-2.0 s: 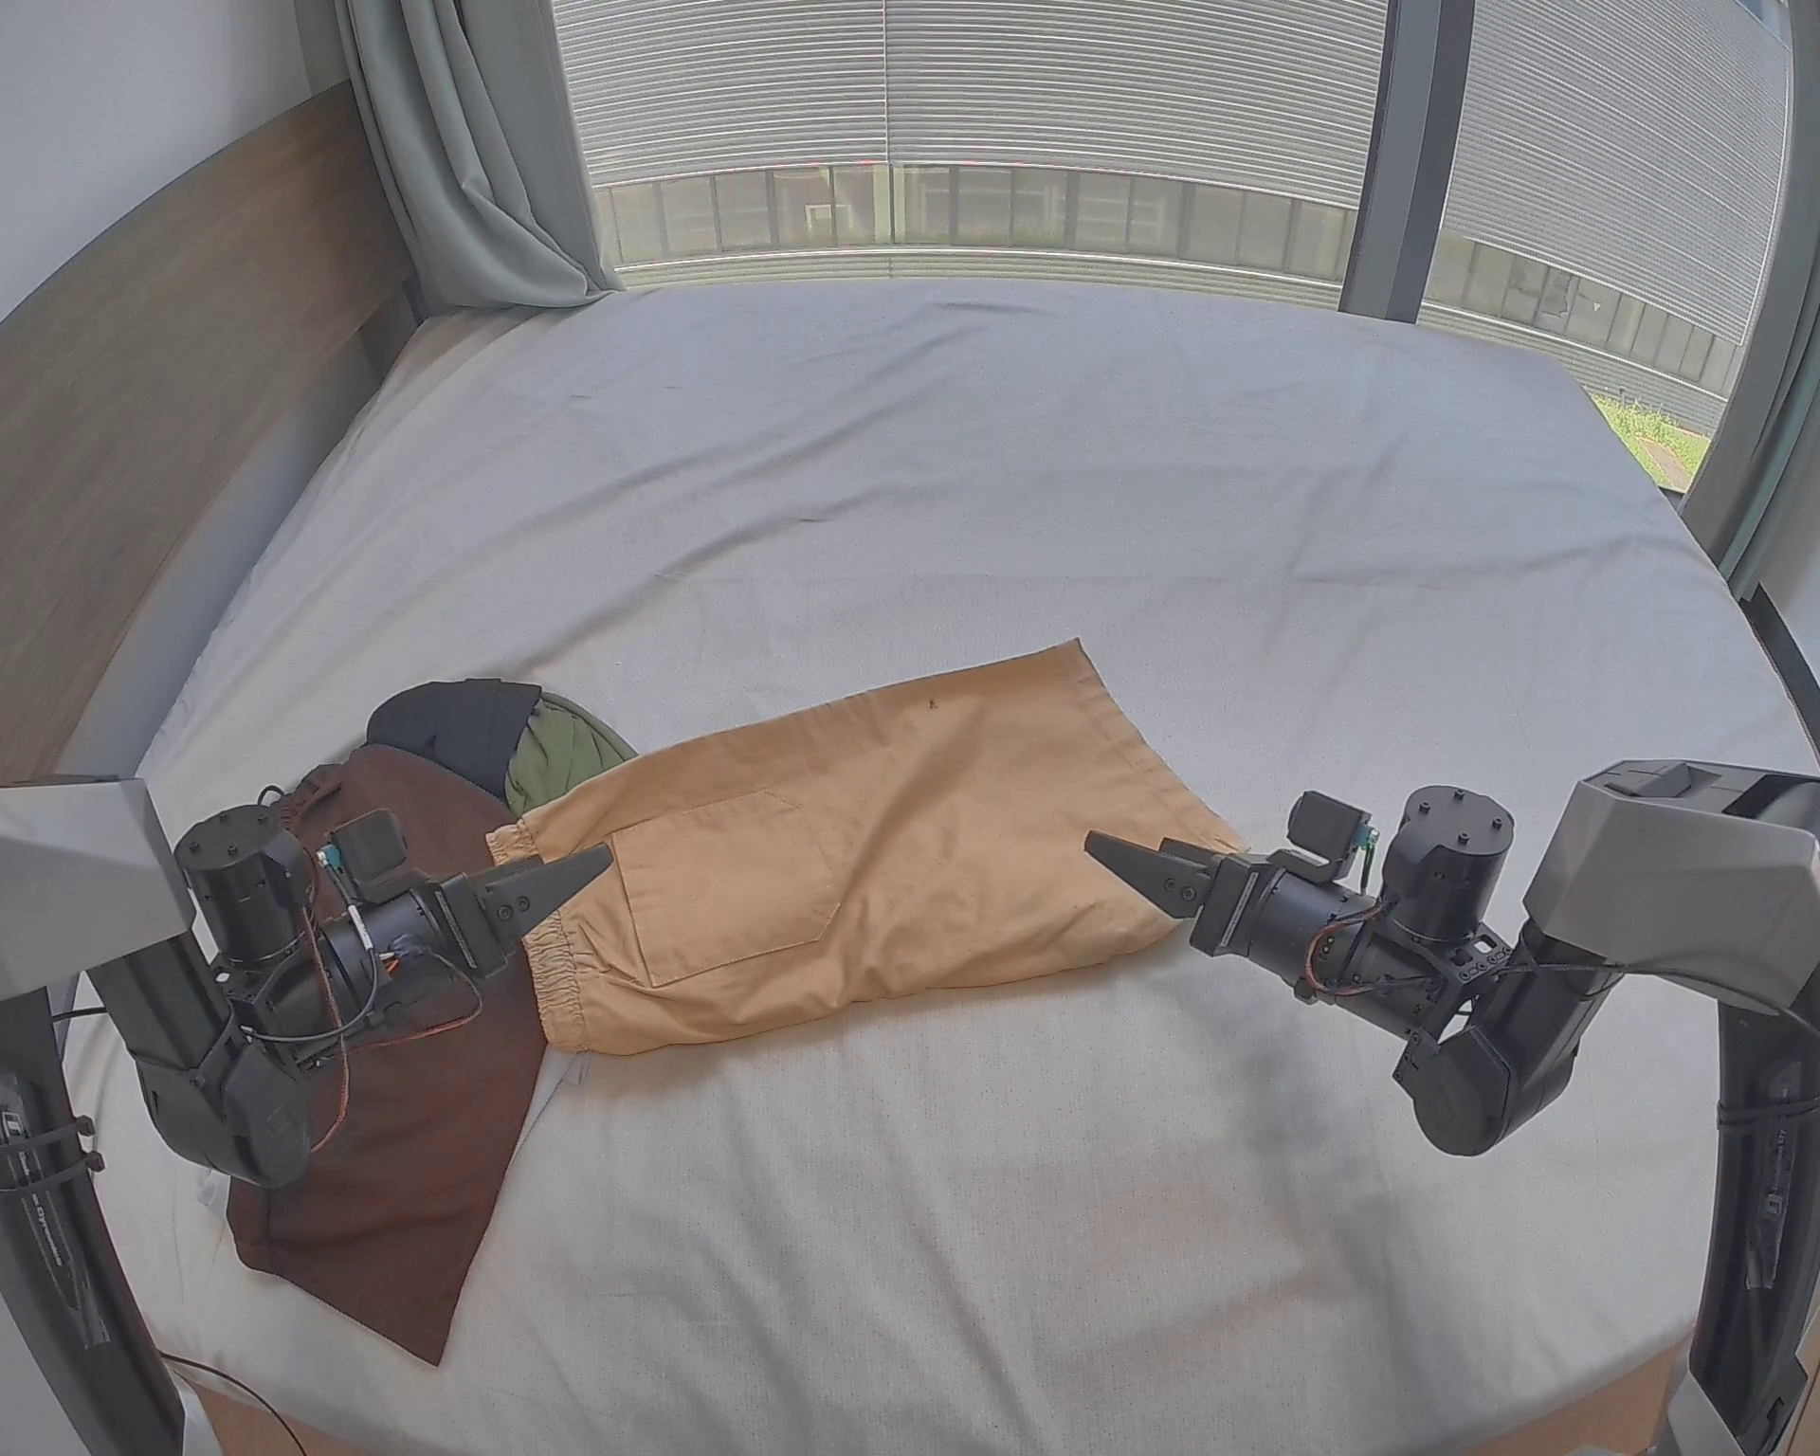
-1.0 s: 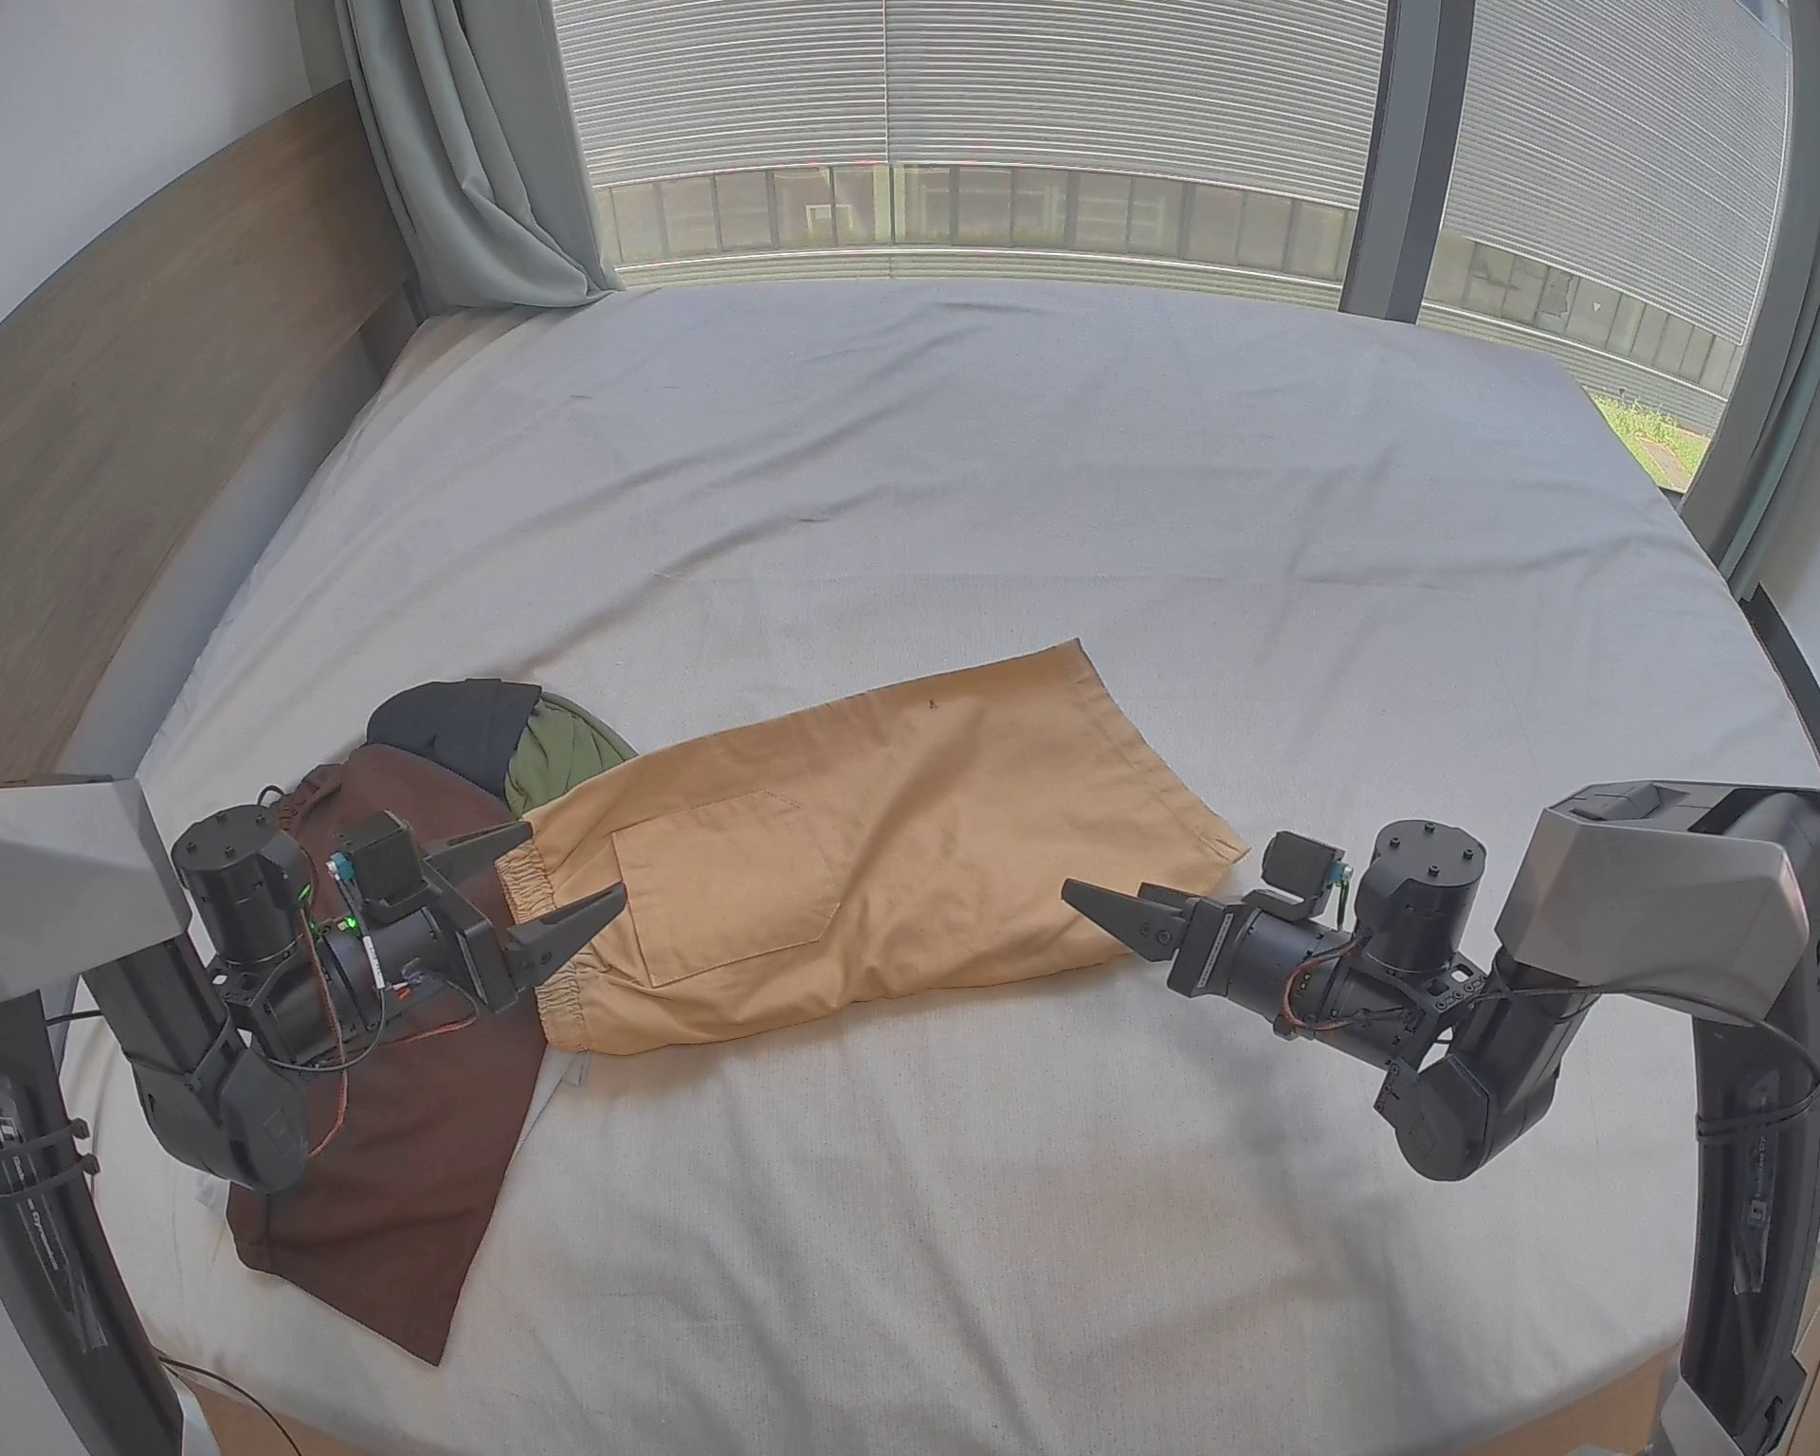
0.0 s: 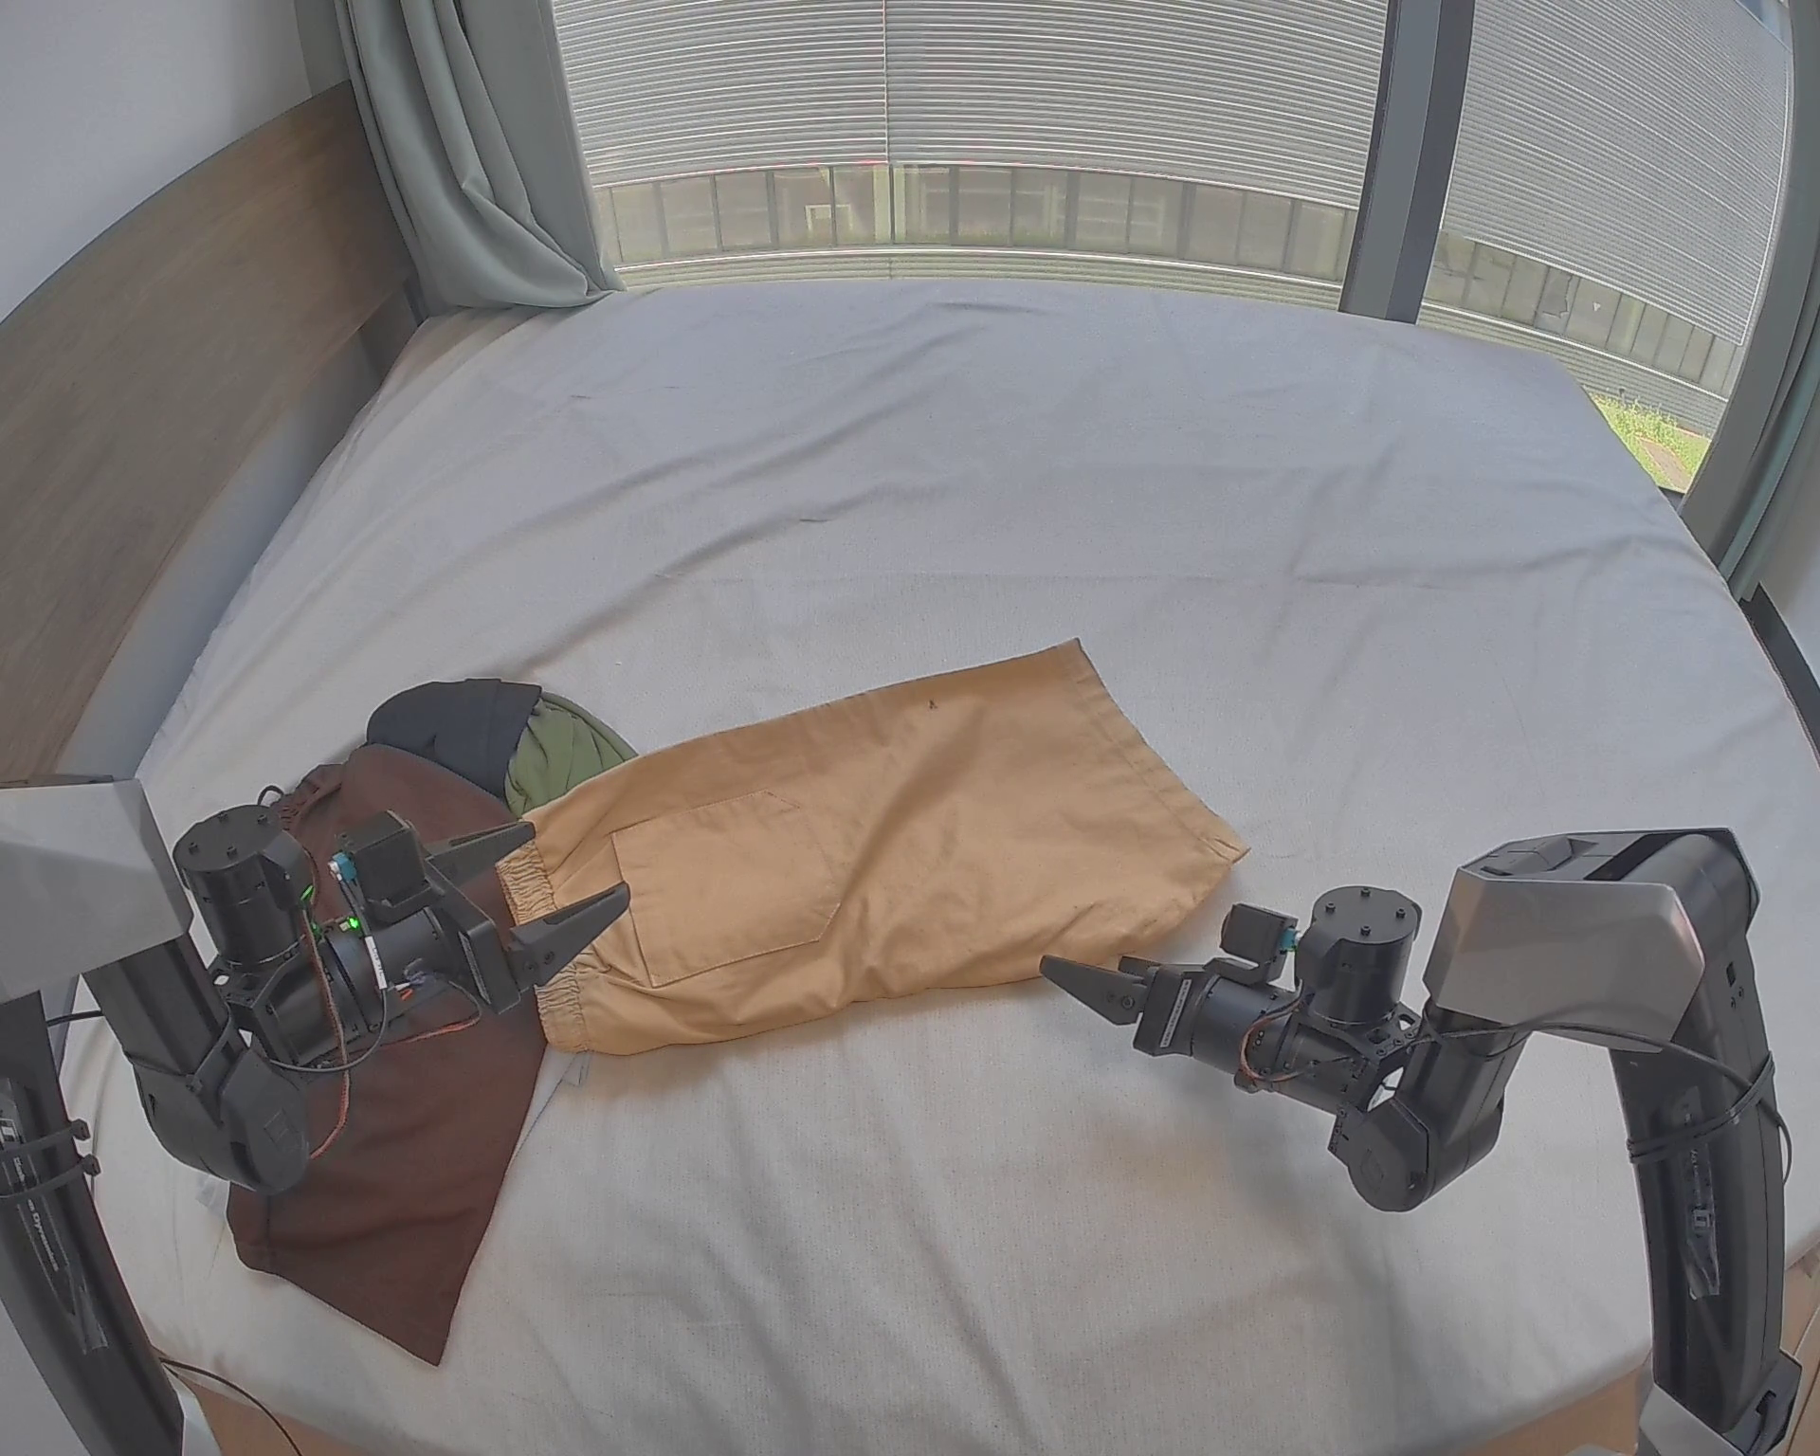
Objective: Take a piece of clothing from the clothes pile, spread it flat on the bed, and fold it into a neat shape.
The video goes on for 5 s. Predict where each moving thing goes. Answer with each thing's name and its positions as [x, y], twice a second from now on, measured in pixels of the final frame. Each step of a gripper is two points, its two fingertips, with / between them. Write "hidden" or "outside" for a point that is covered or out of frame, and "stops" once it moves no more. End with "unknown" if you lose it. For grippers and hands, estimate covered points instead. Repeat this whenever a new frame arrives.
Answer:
tan shorts: [867, 856] [867, 856] [867, 856] [867, 856] [869, 857] [879, 869] [900, 896] [940, 949] [984, 1004] [1001, 1027] [1001, 1027]
robot's right gripper: [1048, 957]/[1124, 959] [1013, 947]/[1092, 954] [987, 927]/[1063, 943] [976, 917]/[1050, 939] [1013, 937]/[1017, 938] [1031, 948]/[1036, 949] [1057, 980]/[1062, 981] [1097, 1052]/[1103, 1053] [1164, 1124]/[1170, 1125] [1162, 1138]/[1172, 1139] [1101, 1202]/[1195, 1199]

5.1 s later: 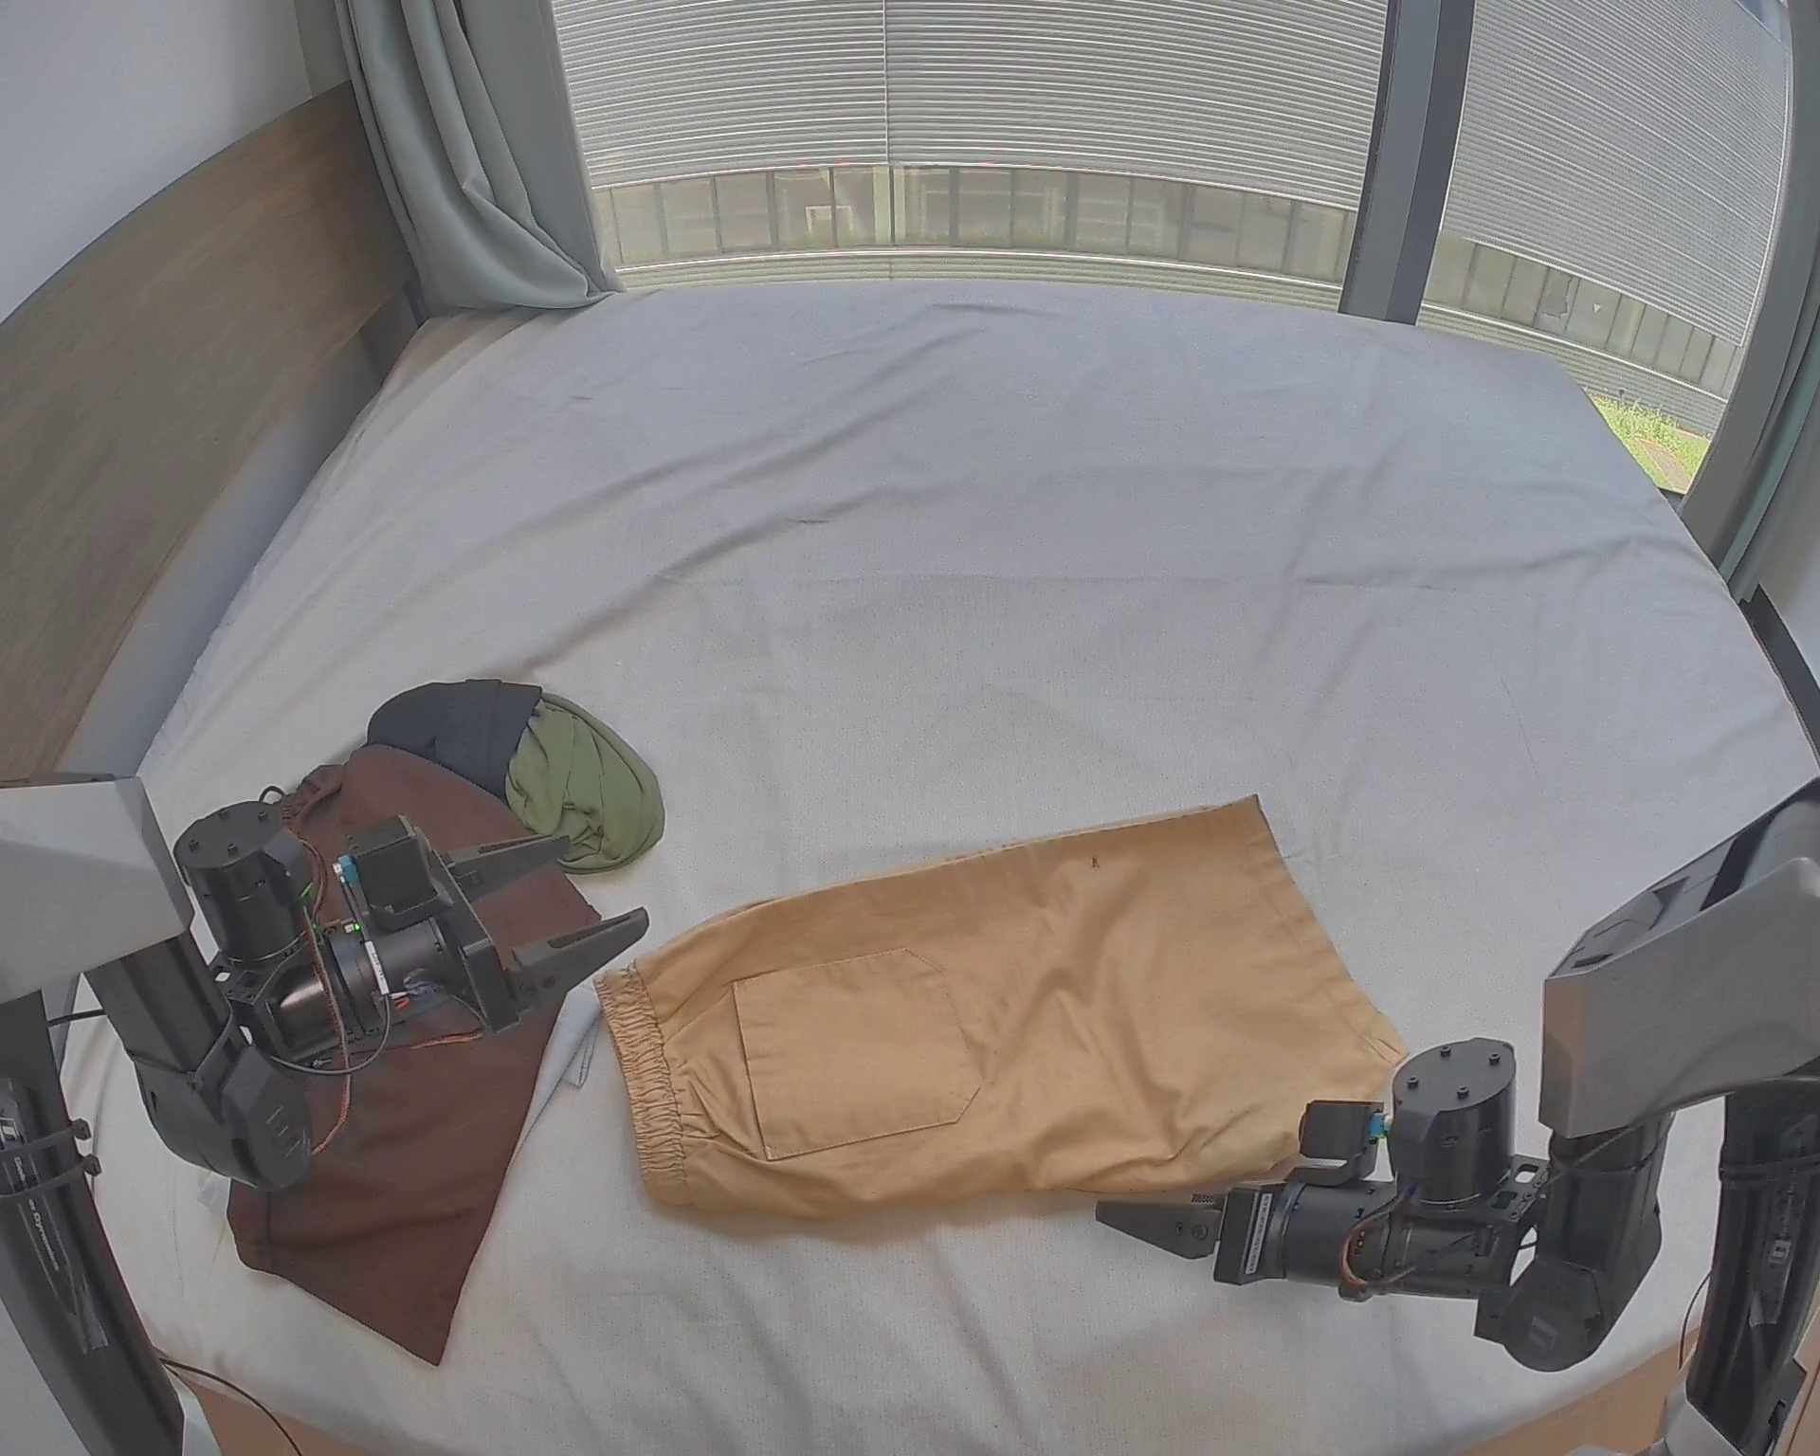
robot's left gripper: [569, 847]/[642, 921] [569, 848]/[639, 927] [575, 860]/[643, 938] [579, 873]/[646, 938] [582, 898]/[649, 954] [601, 967]/[668, 1013] [612, 1046]/[677, 1076] [629, 1088]/[697, 1098] [668, 1100]/[735, 1078] [690, 1088]/[760, 1061] [722, 1083]/[730, 1080]
robot's right gripper: [1102, 1203]/[1194, 1196] [1088, 1131]/[1171, 1098] [1117, 1060]/[1194, 1009] [1121, 1040]/[1198, 994] [1119, 1047]/[1197, 1001] [1111, 1062]/[1191, 1016] [1107, 1075]/[1187, 1031] [1104, 1080]/[1185, 1036] stops

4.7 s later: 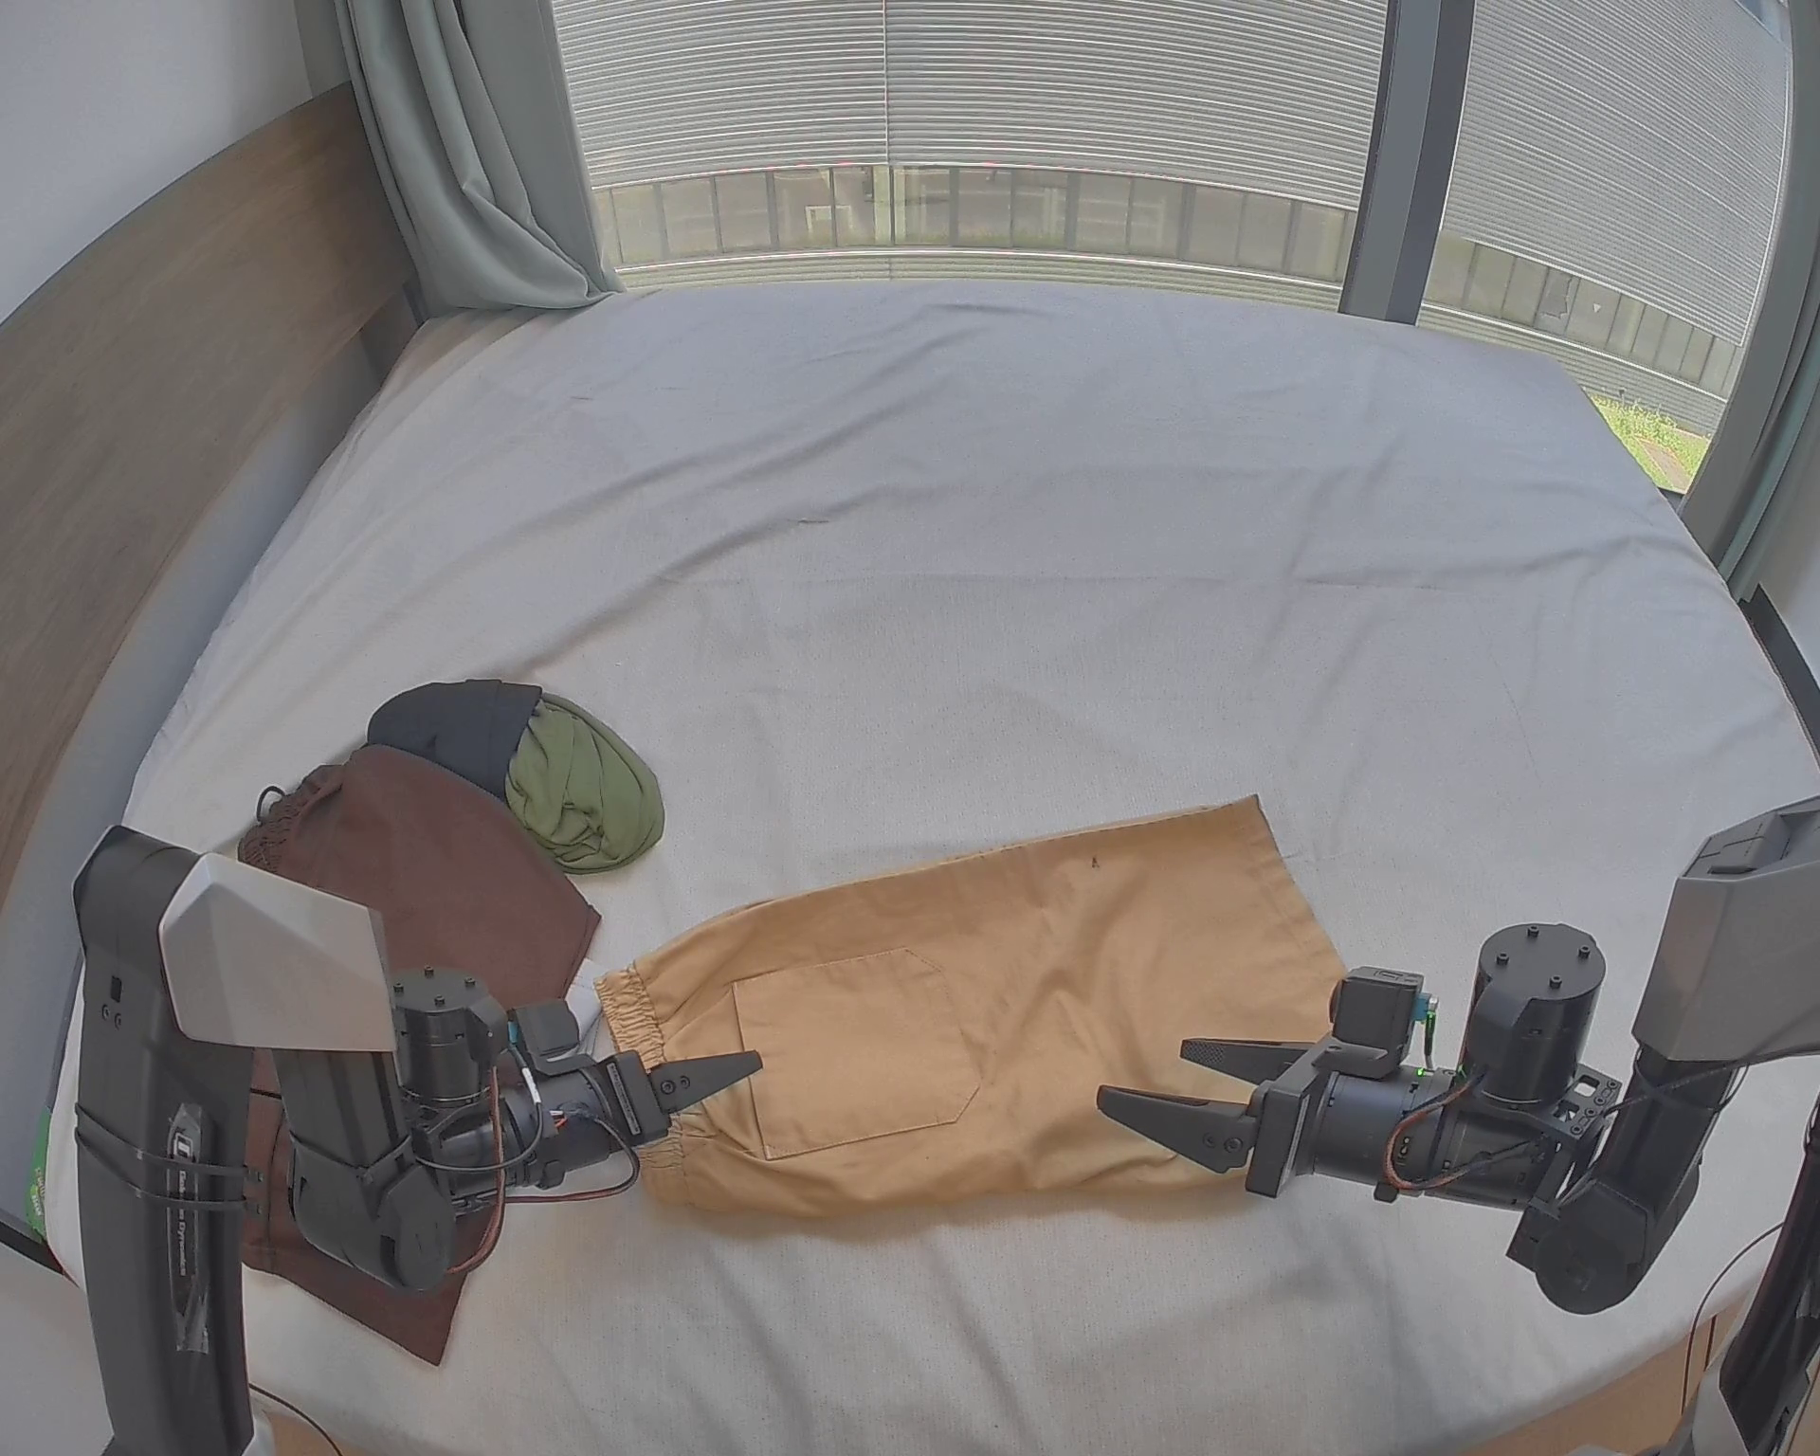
tan shorts: [1001, 1027] [997, 1025] [989, 1021] [971, 1015] [950, 1012] [925, 1010] [900, 1010] [864, 1010] [845, 1010] [852, 1013] [860, 1015]
robot's left gripper: [695, 1088]/[758, 1064] [721, 1080]/[729, 1077] [711, 1058]/[718, 1055] [683, 1038]/[690, 1035] [658, 1016]/[664, 1013] [629, 1002]/[635, 999] [606, 994]/[610, 991] [560, 985]/[563, 982] [532, 969]/[535, 965] [558, 969]/[561, 965] [589, 971]/[593, 968]

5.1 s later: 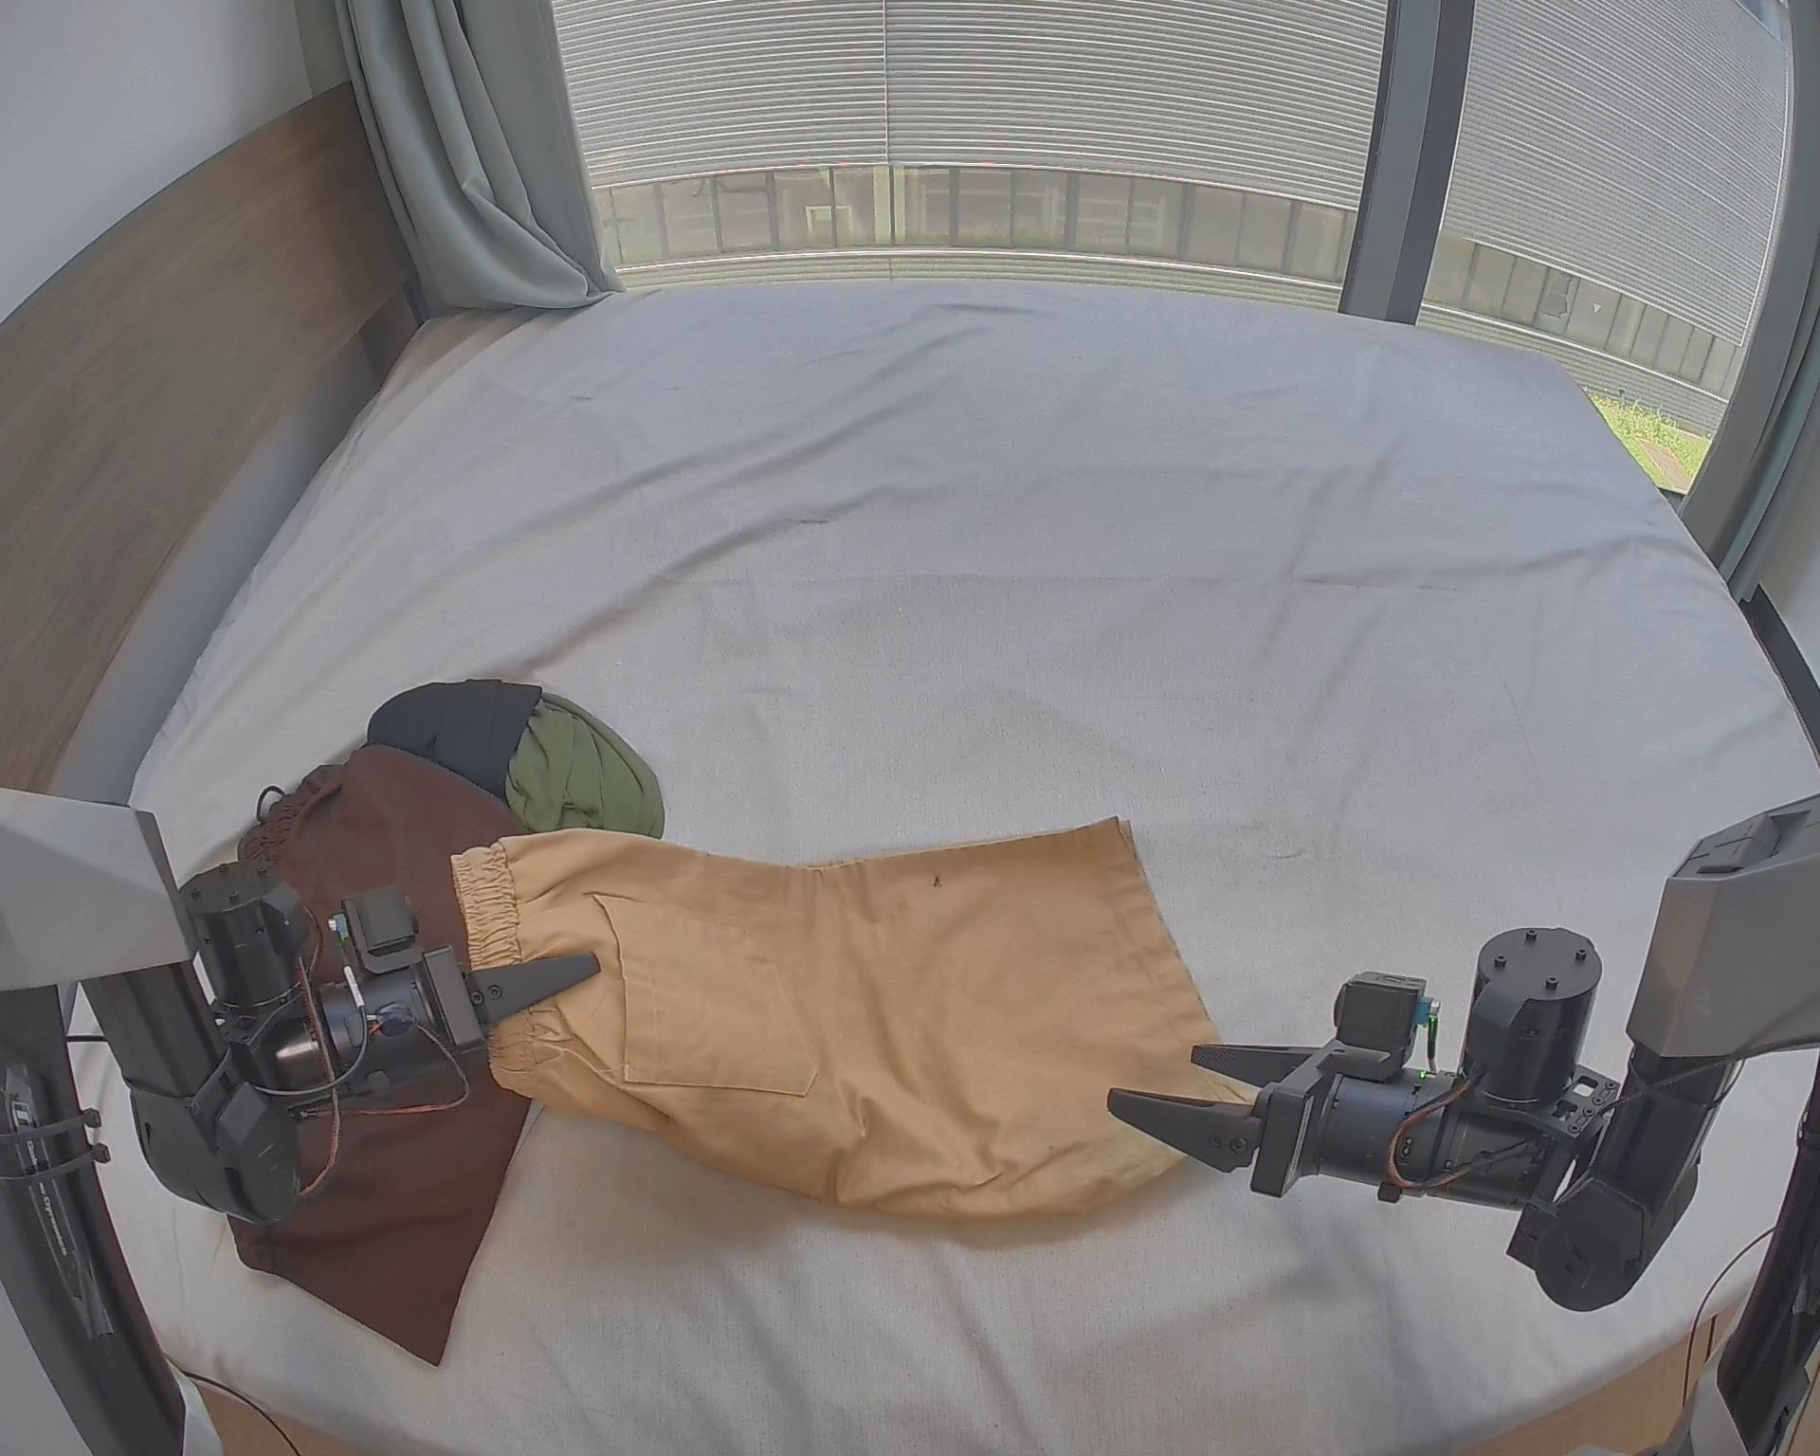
tan shorts: [862, 1015] [881, 1015] [919, 1011] [948, 1006] [970, 1004] [992, 1006] [1010, 1009] [1015, 1016] stops
robot's left gripper: [593, 970]/[596, 967] [628, 967]/[633, 964] [716, 938]/[722, 936] [789, 923]/[796, 922] [834, 931]/[841, 930] [910, 927]/[918, 926] [966, 928]/[975, 926] [1001, 965]/[1009, 962] [1005, 981]/[1013, 979] [972, 983]/[1040, 963] [933, 956]/[997, 936]
robot's right gripper: [1114, 1092]/[1196, 1048] [1115, 1090]/[1198, 1043] [1117, 1091]/[1199, 1043] [1117, 1088]/[1198, 1040] [1115, 1086]/[1198, 1038] [1113, 1063]/[1195, 1016] [1121, 1015]/[1204, 976] [1120, 1016]/[1204, 977] [1120, 1016]/[1204, 977] [1120, 1017]/[1204, 978] [1105, 1052]/[1190, 1015]

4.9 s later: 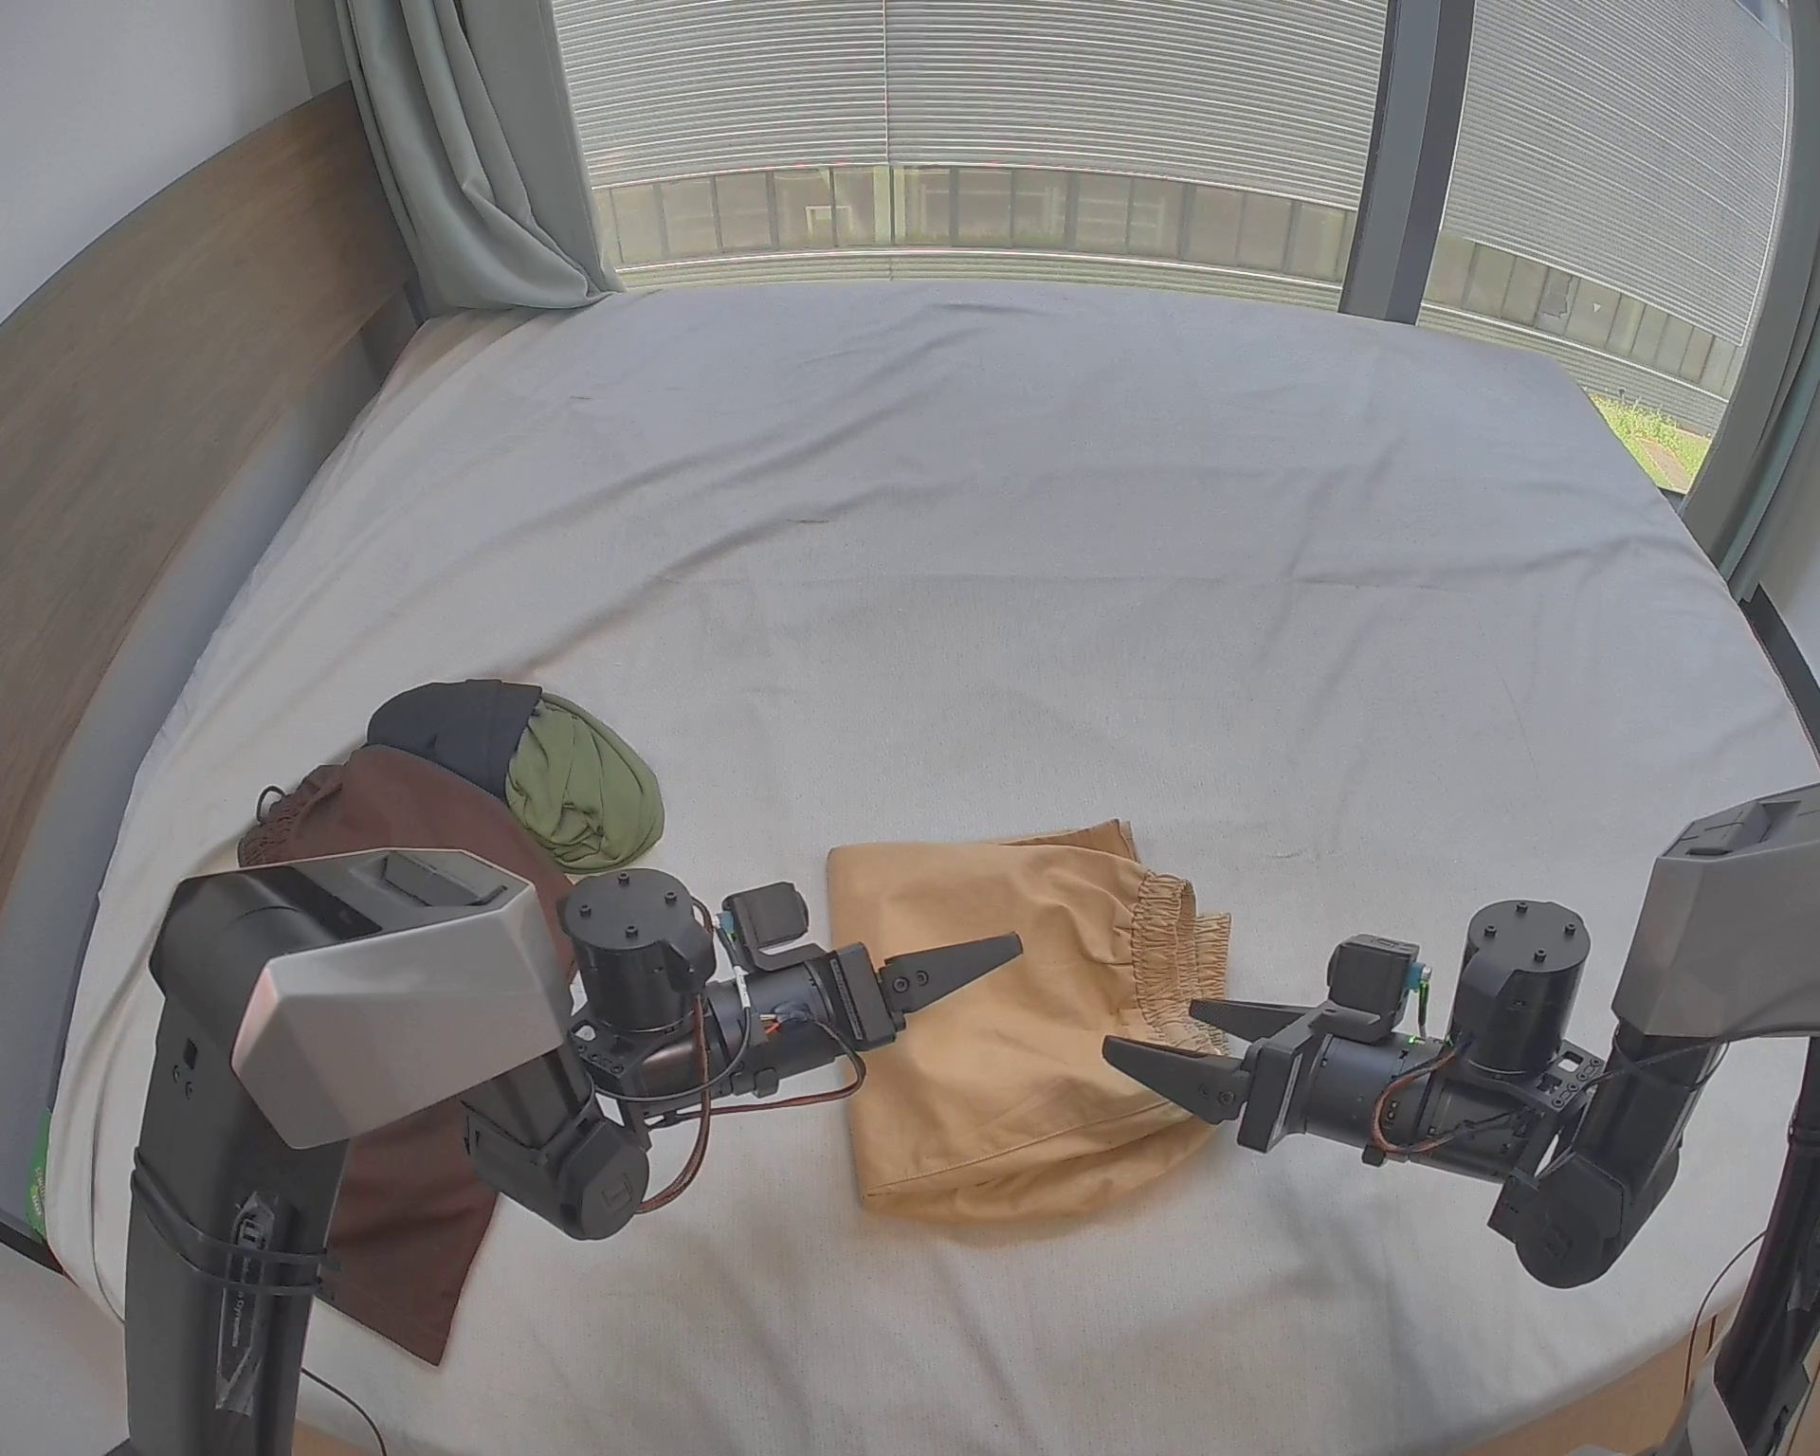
robot's left gripper: [949, 967]/[1014, 948] [833, 907]/[892, 883] [729, 918]/[782, 912] [709, 931]/[767, 938] [708, 933]/[767, 941] [706, 931]/[765, 942] [706, 930]/[766, 942] [704, 930]/[765, 949] [669, 922]/[731, 1021] [655, 919]/[713, 1039] [652, 917]/[710, 1037]
robot's right gripper: [1109, 1040]/[1194, 1002] [1089, 1086]/[1174, 1054] [1097, 1122]/[1184, 1098] [1097, 1107]/[1183, 1085] [1100, 930]/[1185, 925] [1095, 912]/[1183, 920] [1101, 927]/[1187, 936] [1128, 962]/[1216, 964] [1145, 1014]/[1235, 1009] [1157, 1072]/[1248, 1067] [1139, 1095]/[1227, 1100]

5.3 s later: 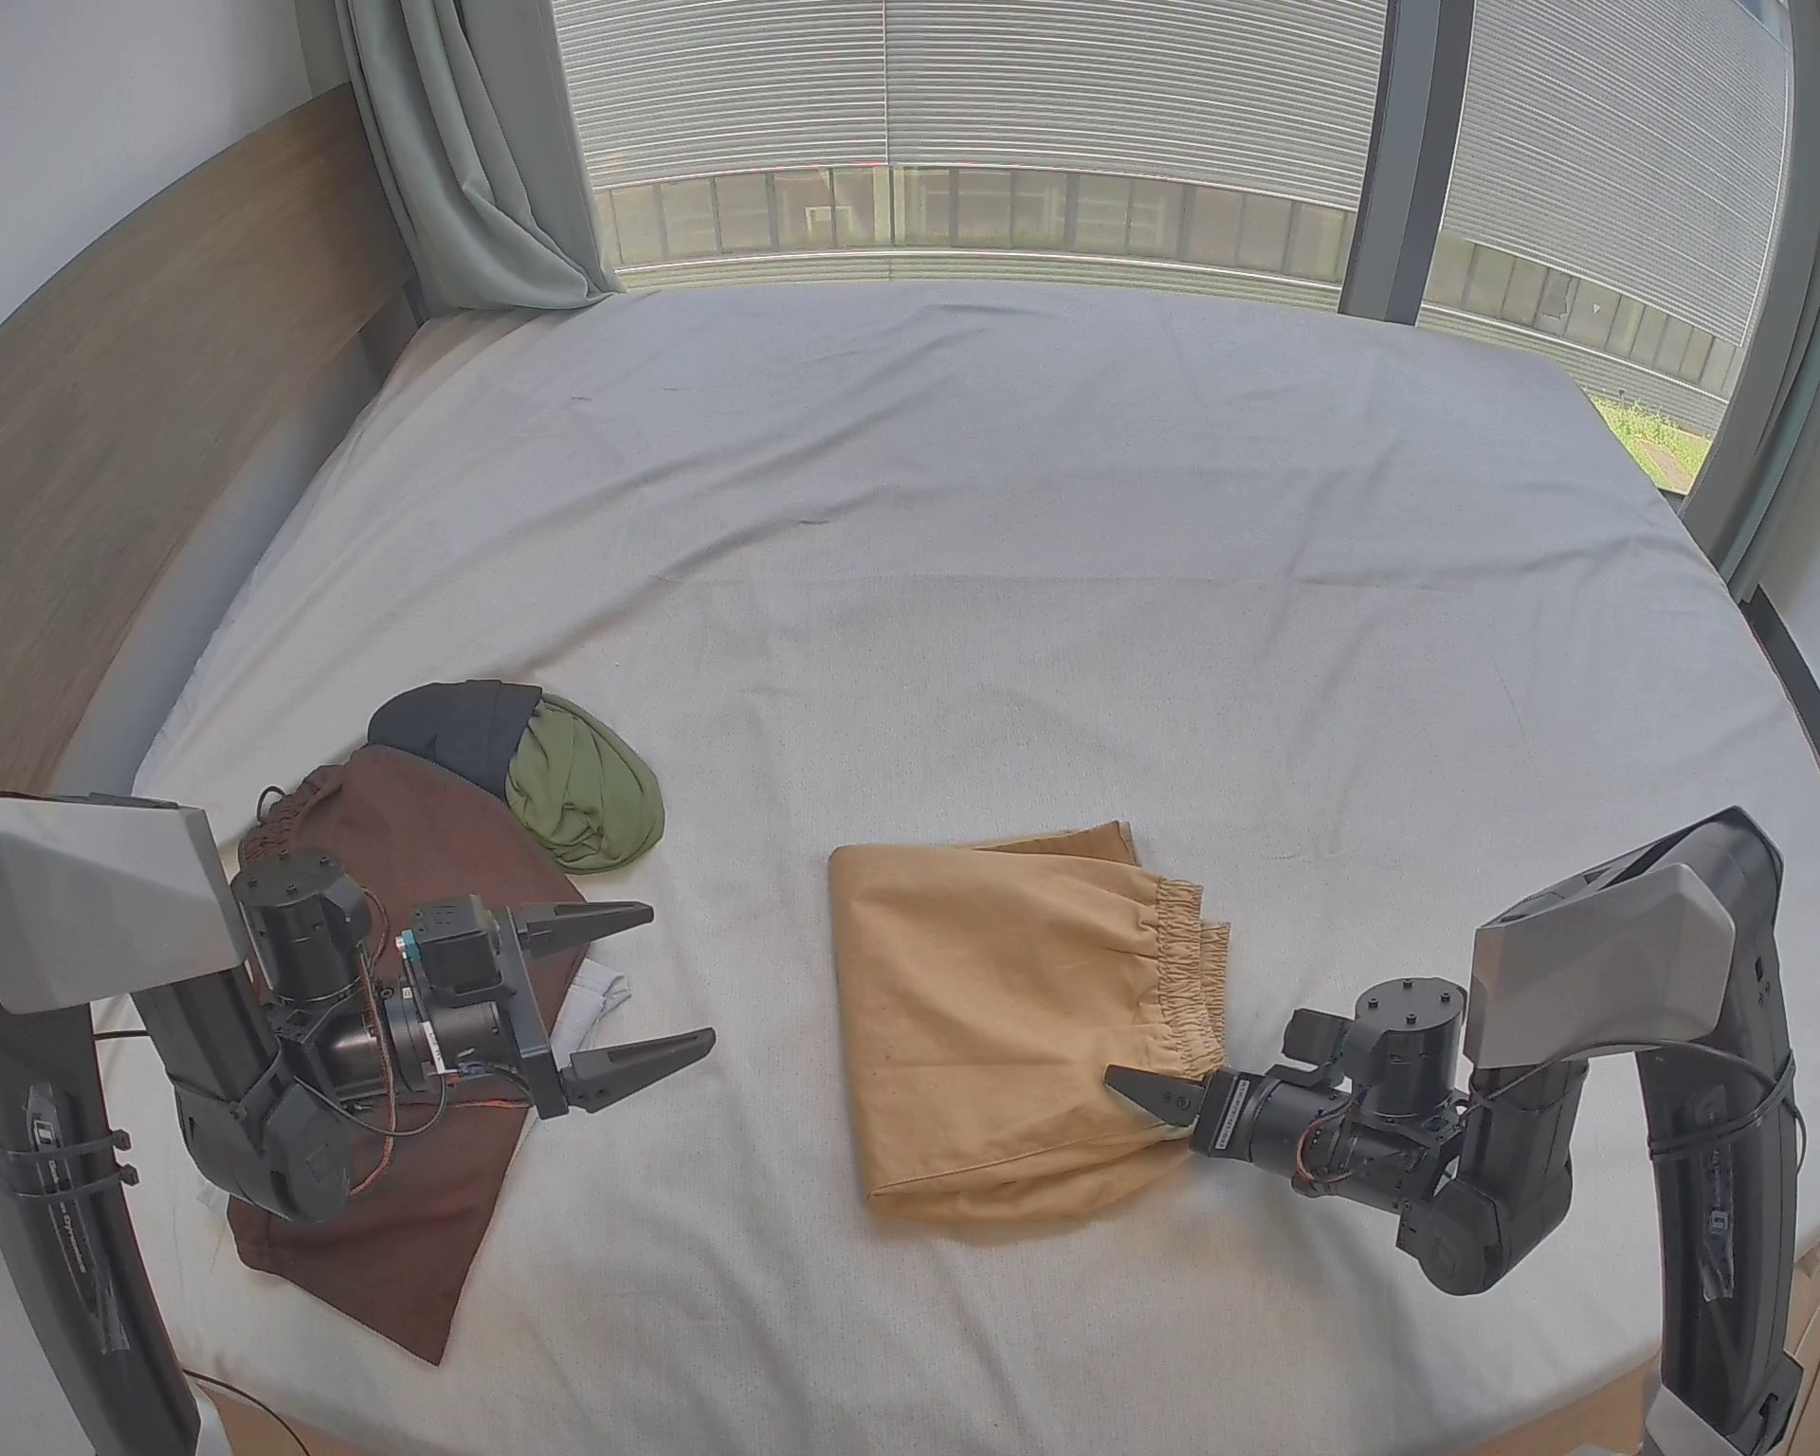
tan shorts: [1027, 1024] [1027, 1024] [1026, 1023] [1023, 1014] [1018, 994] [1018, 975] [1018, 956] [1005, 916] [994, 860] [986, 794] [981, 694]
robot's right gripper: [1110, 1071]/[1195, 1086] [1101, 1071]/[1185, 1085] [1134, 1085]/[1148, 1087] [1133, 1048]/[1147, 1051] [1112, 992]/[1126, 996] [1105, 950]/[1118, 955] [1106, 918]/[1118, 924] [1077, 865]/[1089, 871] [1061, 764]/[1073, 771] [1057, 690]/[1069, 698] [1038, 576]/[1050, 586]

